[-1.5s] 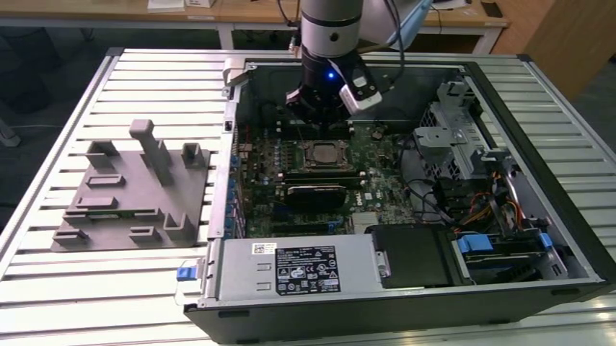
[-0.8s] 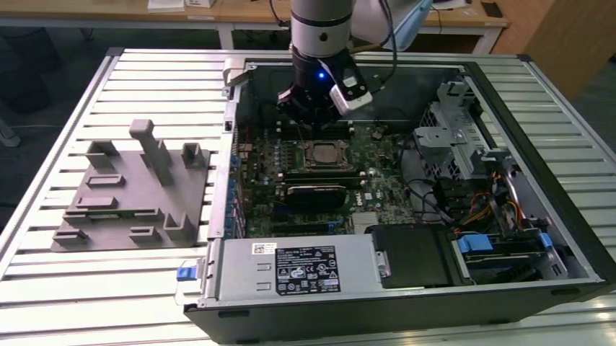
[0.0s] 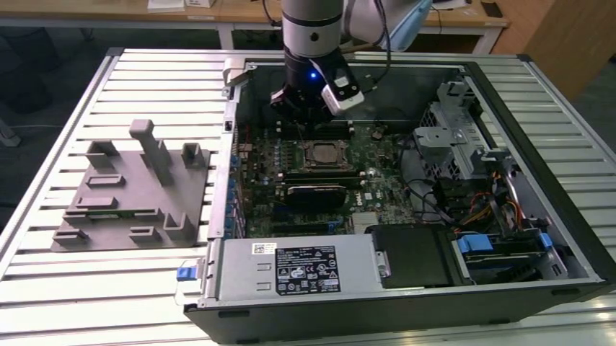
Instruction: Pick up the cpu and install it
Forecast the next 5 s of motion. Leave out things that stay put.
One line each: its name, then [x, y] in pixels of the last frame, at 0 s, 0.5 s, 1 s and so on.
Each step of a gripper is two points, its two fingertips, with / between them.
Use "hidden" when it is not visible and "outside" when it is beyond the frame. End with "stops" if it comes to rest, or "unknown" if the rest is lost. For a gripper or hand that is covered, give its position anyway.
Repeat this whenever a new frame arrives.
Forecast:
gripper: [310, 137]/[309, 137] [306, 137]/[306, 137] [303, 137]/[303, 137] [299, 137]/[298, 137] [295, 137]/[295, 137] [294, 136]/[293, 136] [293, 133]/[292, 133] [291, 131]/[291, 131] [289, 128]/[289, 128] [288, 125]/[288, 125] [288, 122]/[288, 122]

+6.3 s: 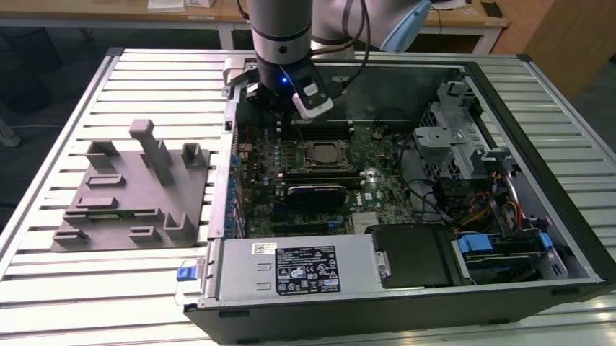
metal CPU socket lever: [299, 134] [304, 134] [309, 134] [314, 134] [319, 135] stops
gripper: [288, 121]/[288, 121] [290, 121]/[289, 121] [296, 121]/[295, 121] [304, 121]/[304, 121] [314, 121]/[314, 121] [322, 121]/[322, 121] [324, 121]/[324, 121] [325, 121]/[324, 121] [326, 123]/[325, 123] [328, 129]/[327, 129] [328, 131]/[328, 131]

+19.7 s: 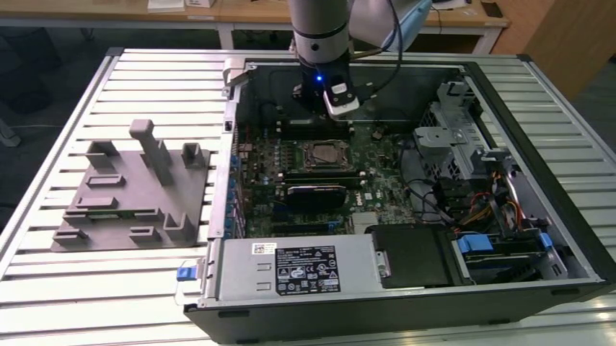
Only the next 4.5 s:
gripper: [332, 126]/[331, 126] [332, 126]/[331, 126] [331, 129]/[330, 129] [328, 132]/[328, 132] [327, 136]/[326, 136] [327, 141]/[326, 141] [327, 146]/[327, 146] stops

